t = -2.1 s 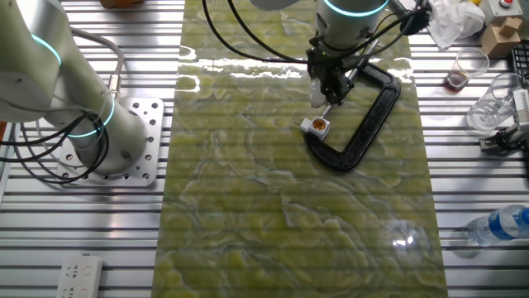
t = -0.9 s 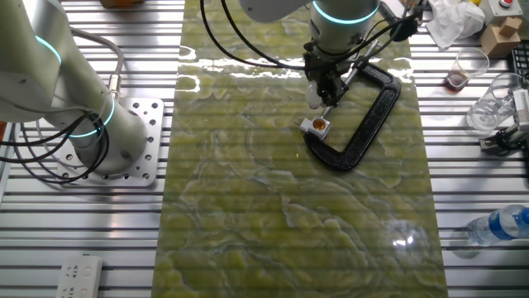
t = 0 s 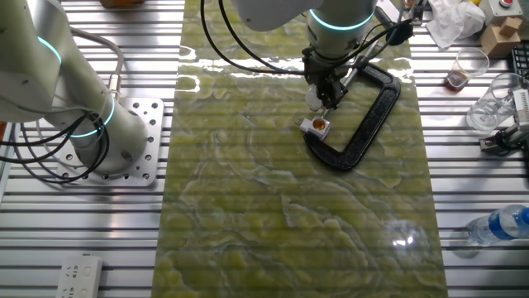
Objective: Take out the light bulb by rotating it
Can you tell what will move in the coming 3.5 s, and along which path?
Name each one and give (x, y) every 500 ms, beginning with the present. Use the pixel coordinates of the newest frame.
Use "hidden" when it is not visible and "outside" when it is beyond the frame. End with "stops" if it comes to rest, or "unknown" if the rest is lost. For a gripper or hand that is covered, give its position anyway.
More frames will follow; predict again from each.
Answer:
white light bulb: (316, 99) (316, 99) (316, 99) (316, 99) (316, 99) (316, 99) (310, 105) (265, 96)

